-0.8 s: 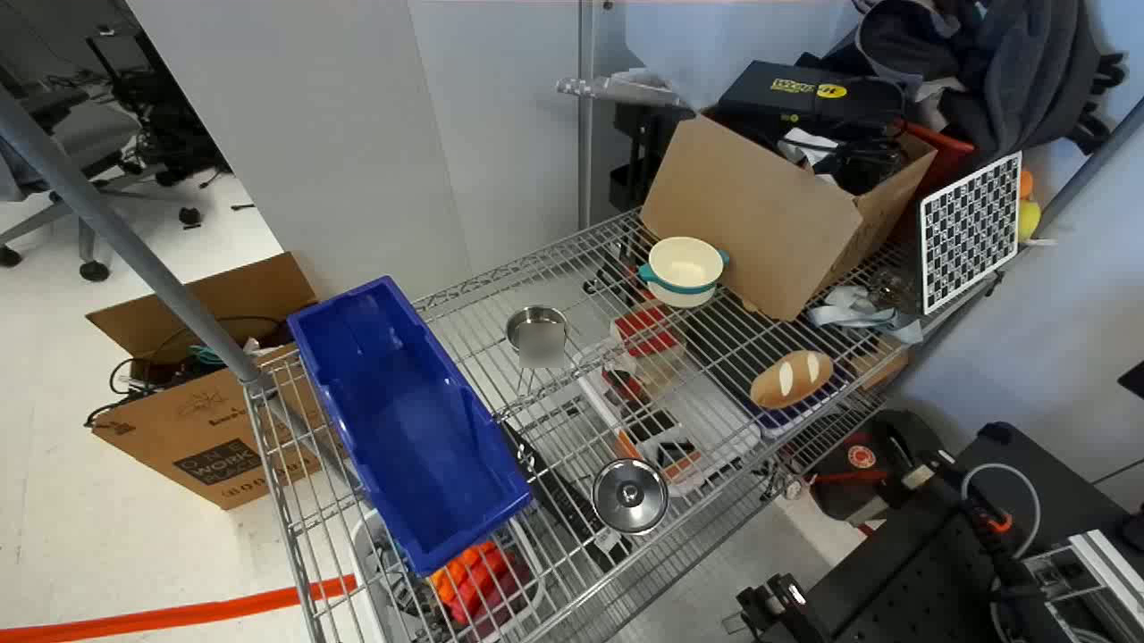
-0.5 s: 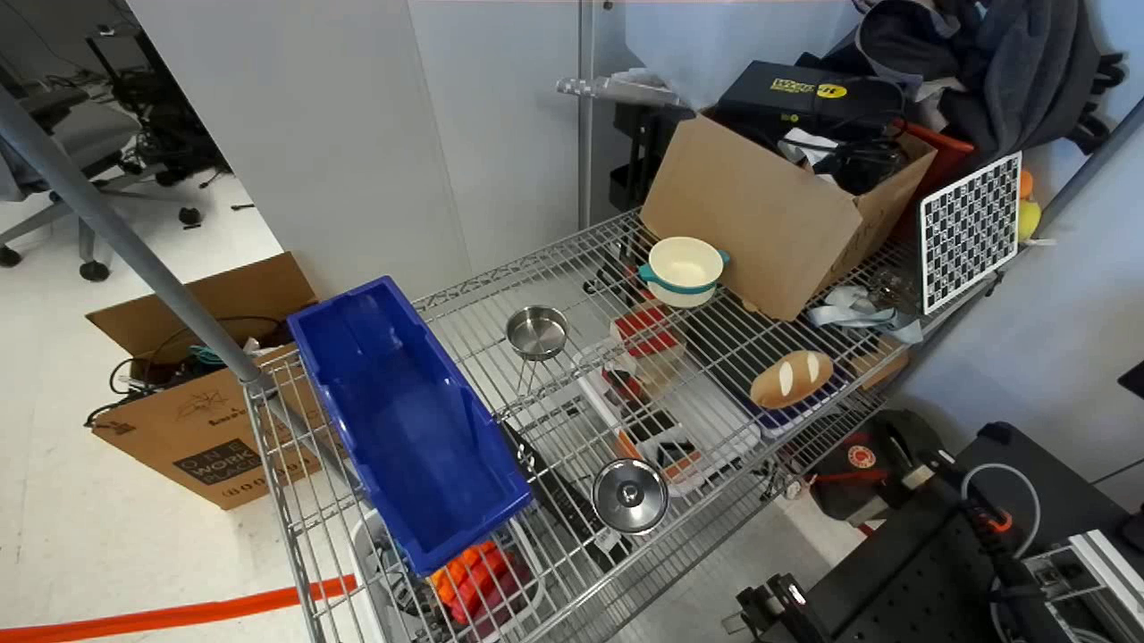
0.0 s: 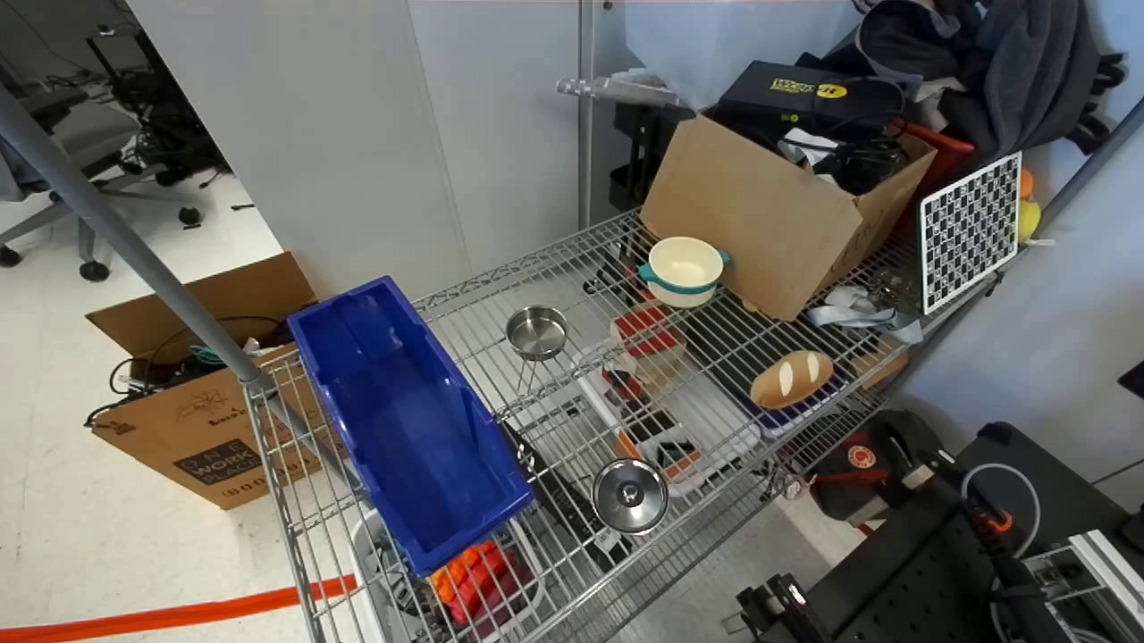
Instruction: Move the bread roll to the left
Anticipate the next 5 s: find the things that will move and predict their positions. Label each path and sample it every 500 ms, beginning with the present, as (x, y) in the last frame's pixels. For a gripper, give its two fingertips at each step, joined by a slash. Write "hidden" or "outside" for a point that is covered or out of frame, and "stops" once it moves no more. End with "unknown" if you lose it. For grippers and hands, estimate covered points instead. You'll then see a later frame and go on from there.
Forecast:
bread roll: (790, 379) (790, 379) (790, 379) (790, 379) (790, 379) (791, 381) (790, 388) (776, 387) (715, 370) (661, 368) (639, 378)
gripper: outside/(1139, 387) outside/(1139, 387) (1142, 338)/(1085, 370) (990, 324)/(914, 331) (887, 335)/(820, 334) (829, 346)/(768, 341) (819, 391)/(759, 382) (800, 390)/(768, 384) (723, 366)/(718, 365) (660, 361)/(657, 360) (649, 372)/(639, 370)

